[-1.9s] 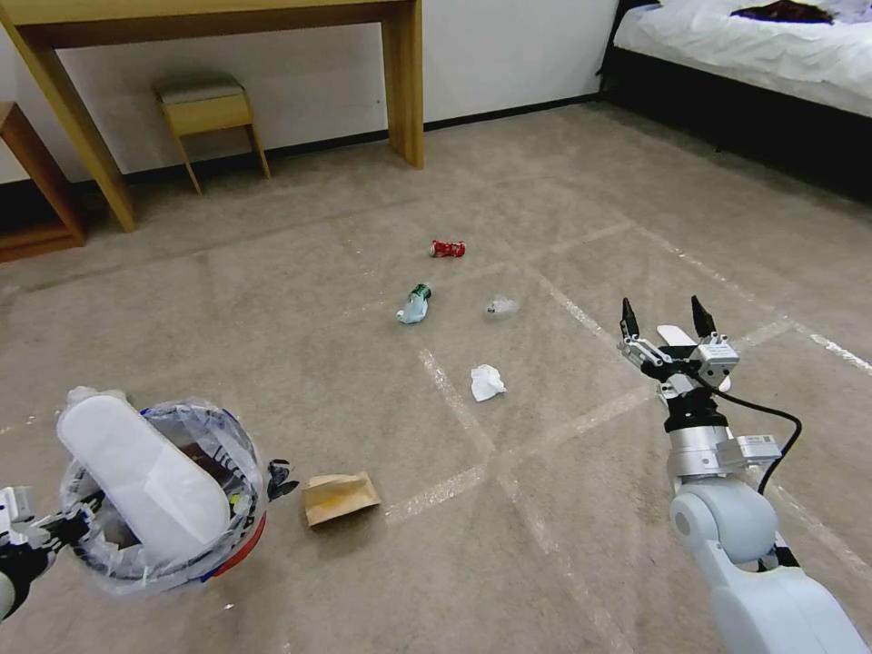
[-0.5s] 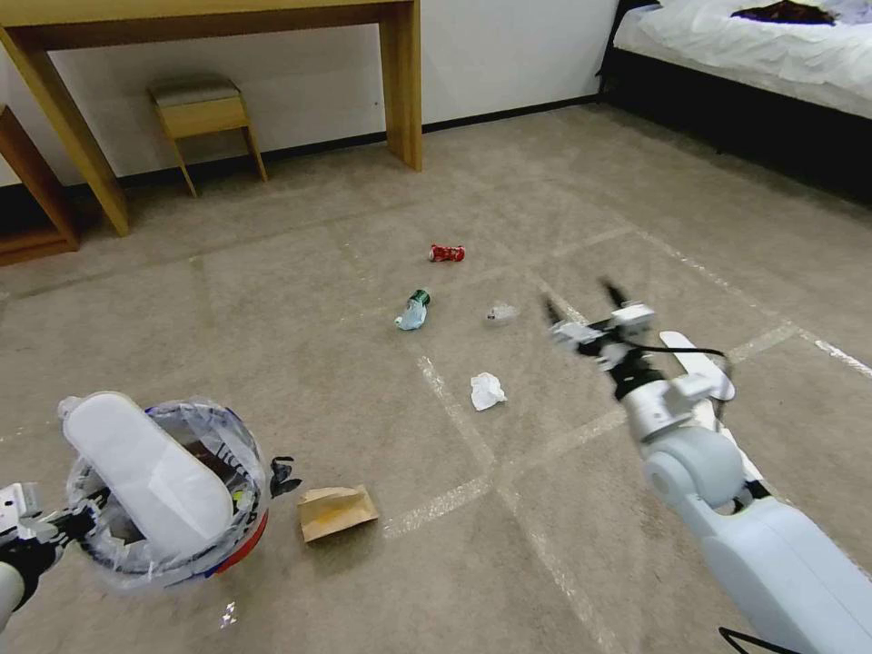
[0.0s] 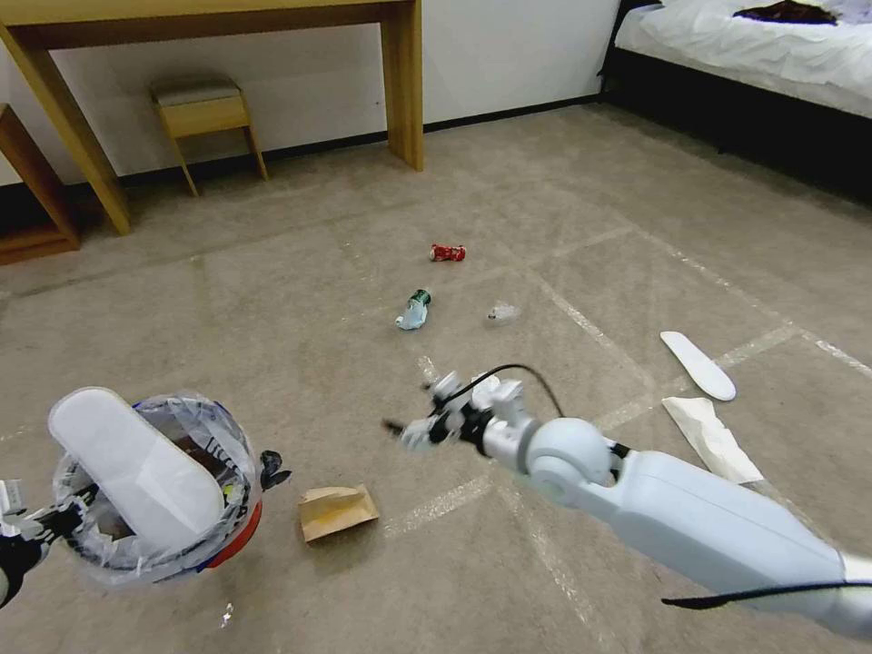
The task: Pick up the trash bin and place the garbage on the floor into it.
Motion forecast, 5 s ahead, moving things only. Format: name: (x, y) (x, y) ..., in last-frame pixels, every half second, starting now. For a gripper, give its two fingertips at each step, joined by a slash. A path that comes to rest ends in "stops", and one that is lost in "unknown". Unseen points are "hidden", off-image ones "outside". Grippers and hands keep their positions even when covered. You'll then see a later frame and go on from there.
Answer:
red trash bin with plastic liner: (158, 492) (155, 493) (147, 502) (141, 508) (141, 512) (144, 512) (146, 511) (148, 511) (150, 510) stops
brown paper bag: (337, 511) (337, 511) (337, 511) (337, 511) (337, 511) (336, 510) (336, 509) (336, 506) (339, 501) (342, 496) (341, 471)
robot's left gripper: (94, 487)/(96, 487) (89, 492)/(90, 491) (79, 503)/(80, 502) (73, 511)/(74, 510) (72, 518)/(73, 517) (73, 518)/(74, 518) (78, 518)/(79, 517) (79, 515)/(80, 515) (83, 514)/(84, 514) stops
robot's right gripper: (438, 364)/(396, 395) (394, 442)/(380, 494) (331, 467)/(334, 521) (345, 467)/(352, 513) (341, 474)/(347, 518) (335, 483)/(339, 513) (338, 484)/(342, 514) (342, 480)/(345, 510) (346, 484)/(347, 505) (346, 497)/(346, 502) (353, 478)/(353, 480)

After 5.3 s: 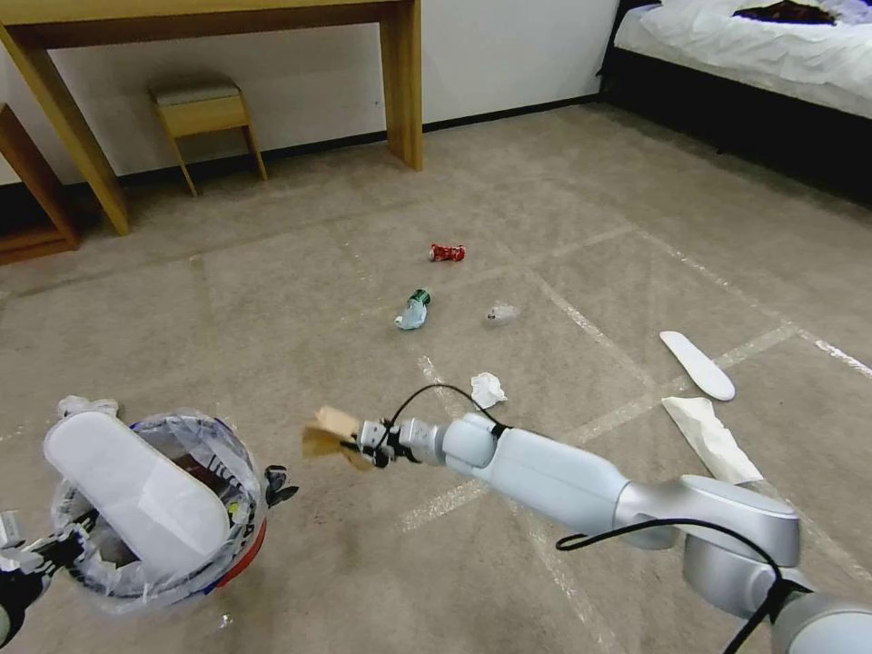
red trash bin with plastic liner: (159, 510) (162, 510) (164, 508) (165, 505) (167, 501) (169, 497) (172, 495) stops
brown paper bag: (337, 437) (309, 337) (231, 298) (127, 343) (122, 409) (154, 455) (162, 466) (179, 465) (186, 465) (181, 467) (182, 483)
robot's left gripper: (92, 512)/(93, 512) (97, 510)/(98, 509) (99, 508)/(100, 507) (101, 505)/(102, 505) (101, 499)/(102, 499) (101, 498)/(102, 497) (105, 495)/(106, 495) stops
robot's right gripper: (345, 442)/(345, 444) (321, 347)/(320, 349) (272, 282)/(271, 285) (150, 341)/(148, 344) (150, 424)/(148, 428) (172, 456)/(170, 460) (181, 469)/(180, 472) (195, 467)/(195, 470) (201, 466)/(200, 469) (200, 456)/(193, 476) (206, 433)/(187, 495)

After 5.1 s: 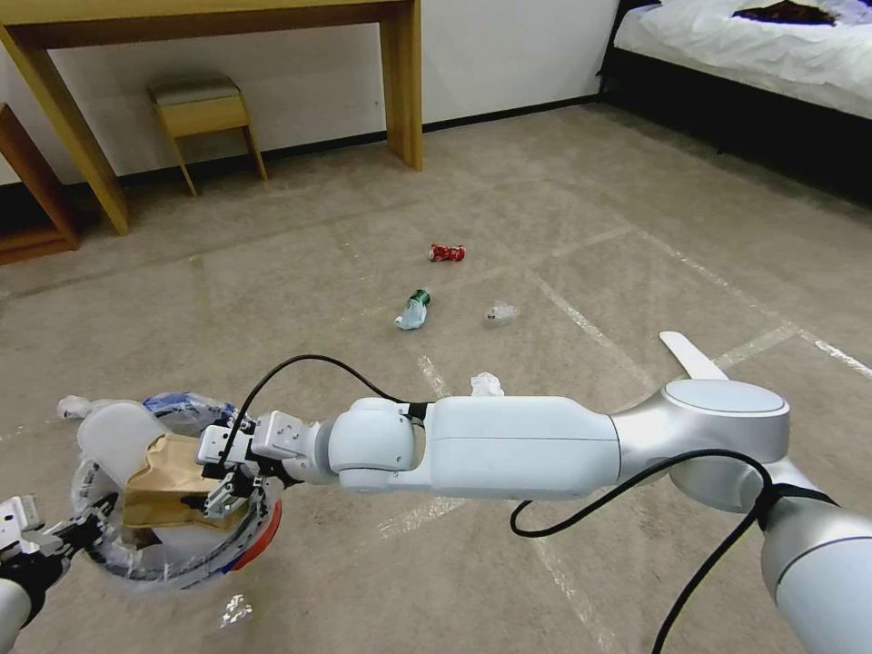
brown paper bag: (183, 486) (182, 498) (182, 509) (181, 516) (182, 516) (183, 516) (186, 511) (188, 510) (186, 513) (183, 518) (178, 521)
crumpled white tissue: (486, 391) hidden hidden hidden hidden (486, 391) (486, 391) (486, 391) (482, 390) (453, 390) (414, 394)
robot's right gripper: (208, 430)/(186, 499) (196, 414)/(171, 492) (198, 400)/(170, 480) (212, 362)/(177, 442) (347, 256)/(297, 307) (484, 196)/(427, 218) (657, 196)/(590, 207) (707, 288)/(638, 288) (699, 297)/(632, 297) (699, 301)/(631, 302) (692, 304)/(626, 304)

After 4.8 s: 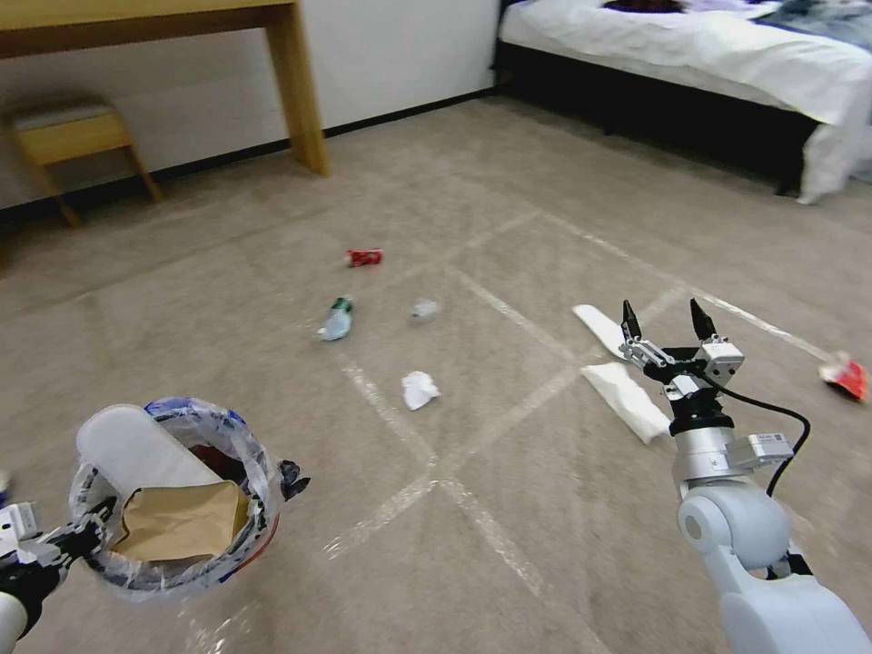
red trash bin with plastic liner: (174, 499) (166, 502) (158, 506) (153, 507) (147, 509) (143, 509) (145, 508) (150, 507) (154, 508) (155, 515) (153, 521)
brown paper bag: (181, 520) (173, 522) (165, 523) (160, 524) (154, 525) (150, 525) (152, 525) (157, 525) (161, 526) (163, 534) (163, 541)
crumpled white tissue: (420, 390) (406, 400) (393, 411) (389, 431) (387, 456) (387, 473) stops
robot's left gripper: (109, 500)/(110, 500) (97, 506)/(98, 506) (90, 509)/(91, 508) (85, 512)/(86, 511) (77, 514)/(78, 514) (75, 516)/(76, 515) (75, 513)/(76, 512) (80, 511)/(81, 510) (86, 513)/(87, 513) (89, 522)/(90, 522) (87, 531)/(89, 531)
robot's right gripper: (697, 303)/(630, 303) (677, 304)/(612, 306) (667, 305)/(603, 307) (665, 301)/(601, 304) (659, 304)/(595, 307) (653, 302)/(590, 306) (647, 298)/(583, 305) (584, 293)/(525, 302) (501, 358)/(450, 361) (458, 429)/(410, 437) (428, 463)/(383, 475)

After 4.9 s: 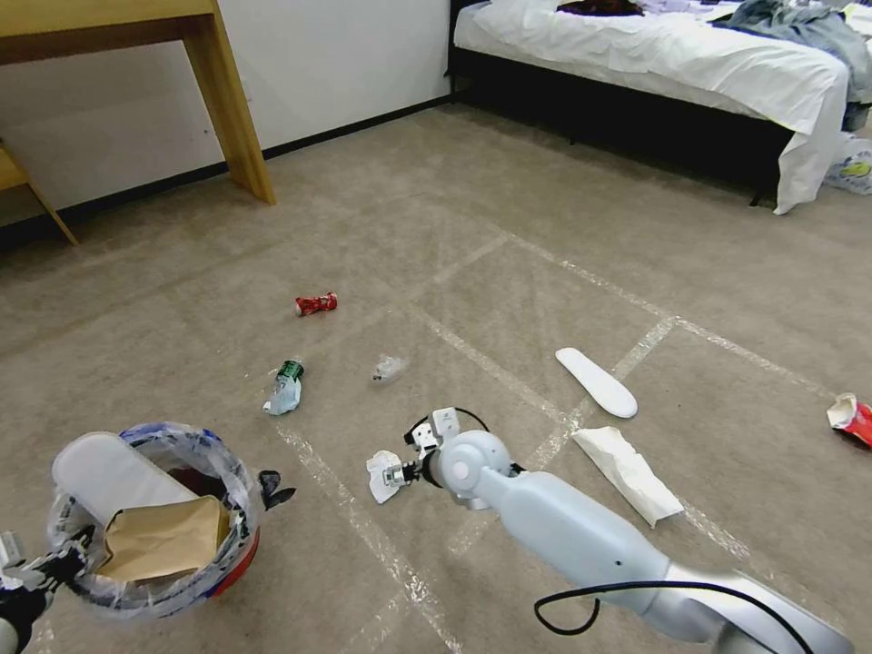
red trash bin with plastic liner: (154, 519) (150, 527) (147, 531) (145, 533) (146, 532) (149, 530) (151, 528) (152, 526) (155, 522) (165, 508) (179, 489)
brown paper bag: (163, 540) (159, 545) (157, 548) (156, 550) (156, 550) (159, 546) (162, 544) (162, 542) (164, 538) (173, 525) (185, 509)
crumpled white tissue: (387, 476) (387, 476) (387, 476) (387, 476) (387, 475) (385, 474) (384, 471) (386, 469) (385, 454) (375, 389) (254, 322)
robot's left gripper: (88, 529)/(89, 529) (83, 538)/(84, 537) (80, 541)/(81, 540) (77, 544)/(78, 543) (79, 542)/(80, 542) (81, 540)/(82, 539) (84, 538)/(85, 538) (85, 538)/(86, 538) (86, 536)/(87, 536) (96, 521)/(97, 521) (120, 489)/(121, 488)
robot's right gripper: (431, 460)/(386, 471) (426, 464)/(385, 478) (412, 467)/(371, 480) (401, 469)/(362, 483) (402, 467)/(366, 480) (398, 470)/(378, 478) (397, 475)/(386, 480) (393, 480)/(393, 480) (395, 464)/(395, 464) (385, 407)/(385, 407) (319, 269)/(319, 269)

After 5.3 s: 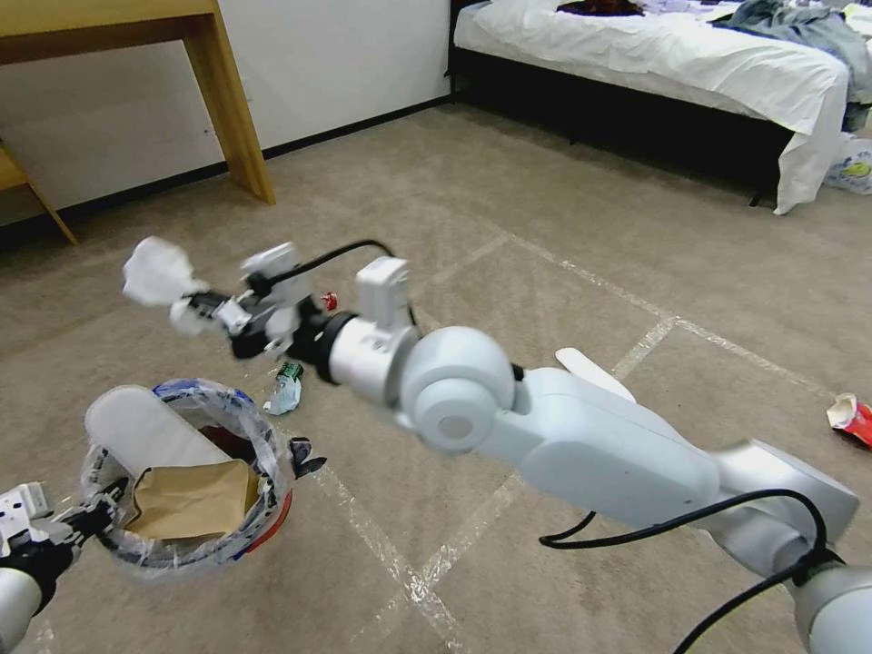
crumpled white tissue: (165, 281) (183, 339) (202, 397) (221, 455) (212, 457) (205, 459) (205, 464) (212, 468) (214, 471) (210, 473) (206, 474)
robot's right gripper: (200, 283)/(200, 283) (186, 402)/(186, 402) (231, 445)/(231, 445) (240, 459)/(240, 459) (234, 463)/(233, 464) (224, 465)/(224, 465) (244, 450)/(217, 477) (254, 430)/(201, 483) (238, 413)/(180, 467) (266, 358)/(203, 404) (393, 252)/(328, 267)

